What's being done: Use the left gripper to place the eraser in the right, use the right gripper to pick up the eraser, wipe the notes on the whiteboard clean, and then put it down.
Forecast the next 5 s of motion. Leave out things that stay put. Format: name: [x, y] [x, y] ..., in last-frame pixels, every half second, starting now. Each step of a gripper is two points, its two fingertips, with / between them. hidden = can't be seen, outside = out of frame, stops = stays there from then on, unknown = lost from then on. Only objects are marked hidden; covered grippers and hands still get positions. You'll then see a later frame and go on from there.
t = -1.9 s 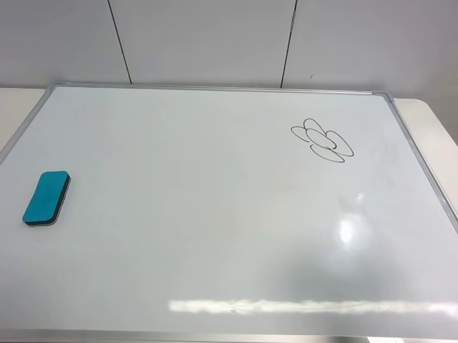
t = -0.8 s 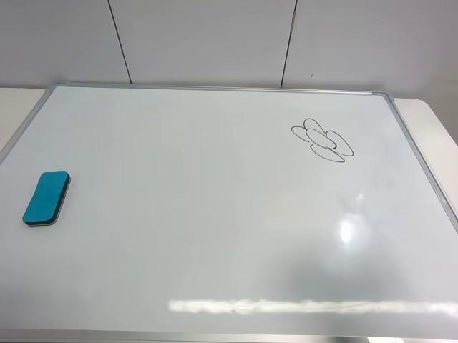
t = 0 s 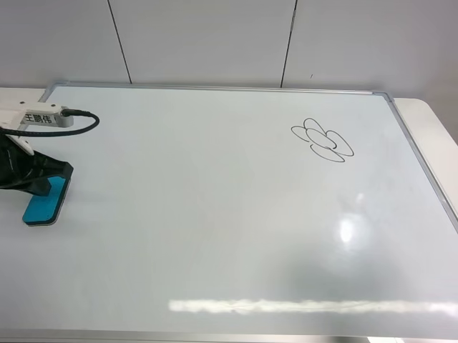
teal whiteboard eraser: [47, 198] [44, 197] [44, 197] [86, 187] [127, 177] [185, 168] [238, 182] [275, 196] [298, 204] [306, 205] [306, 205]
left gripper: [4, 188]/[46, 195] [25, 193]/[47, 199] [26, 194]/[47, 199] [68, 183]/[89, 189] [110, 172]/[131, 179] [172, 162]/[193, 170] [226, 175]/[247, 185] [262, 190]/[283, 200] [287, 197]/[308, 208] [294, 191]/[316, 203] [281, 155]/[320, 184]

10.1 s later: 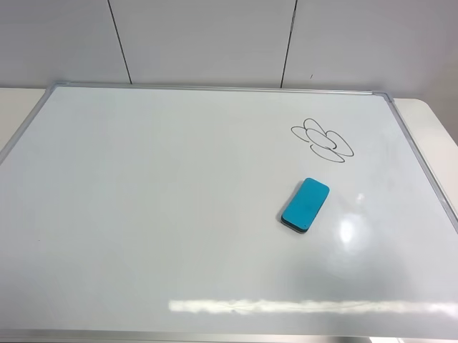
right gripper: outside outside outside outside outside [396, 150]/[450, 206] [364, 153]/[424, 206] [321, 155]/[380, 197] [284, 169]/[337, 204] [278, 178]/[336, 208] [279, 181]/[337, 209]

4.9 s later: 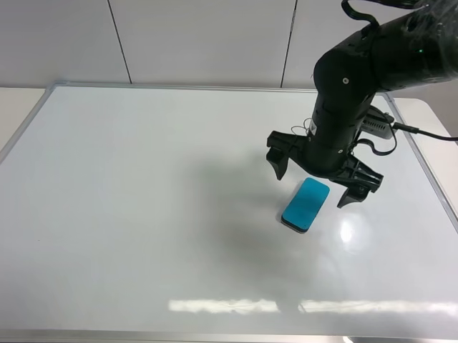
teal whiteboard eraser: [306, 205] [306, 205] [306, 205] [306, 205] [306, 205] [310, 207] [305, 192] [294, 161] [283, 130] [272, 130] [293, 129]
right gripper: [279, 179]/[338, 207] [276, 191]/[334, 219] [275, 197]/[332, 226] [277, 198]/[332, 227] [277, 201]/[330, 230] [291, 209]/[318, 224] [286, 195]/[313, 207] [277, 165]/[304, 173] [268, 135]/[294, 139] [258, 135]/[283, 138] [281, 134]/[305, 135]

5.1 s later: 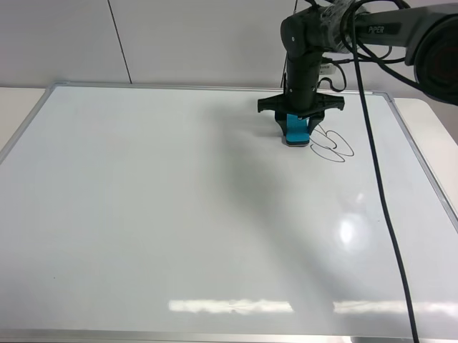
teal whiteboard eraser: [297, 129] [328, 124] [318, 126] [288, 133] [297, 141] [328, 148] [336, 150] [305, 145] [337, 139] [316, 137] [297, 136]
right gripper: [285, 134]/[309, 134] [316, 132]/[340, 131] [307, 133]/[331, 130] [278, 140]/[302, 135] [287, 148]/[311, 144] [318, 155]/[343, 154] [328, 157]/[353, 156] [296, 150]/[320, 152] [325, 144]/[350, 147] [304, 144]/[328, 145] [284, 143]/[309, 143]

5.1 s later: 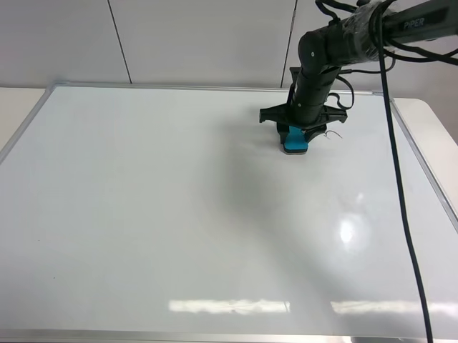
teal whiteboard eraser: [295, 136] [332, 133] [351, 134] [289, 134] [278, 138] [339, 163] [365, 204] [364, 207] stops
right gripper: [282, 143]/[306, 142] [321, 139]/[346, 137] [340, 140]/[365, 138] [279, 140]/[304, 136] [269, 144]/[294, 140] [328, 172]/[358, 168] [354, 217]/[386, 214] [341, 215]/[392, 213] [341, 188]/[388, 190] [348, 152]/[380, 158] outside

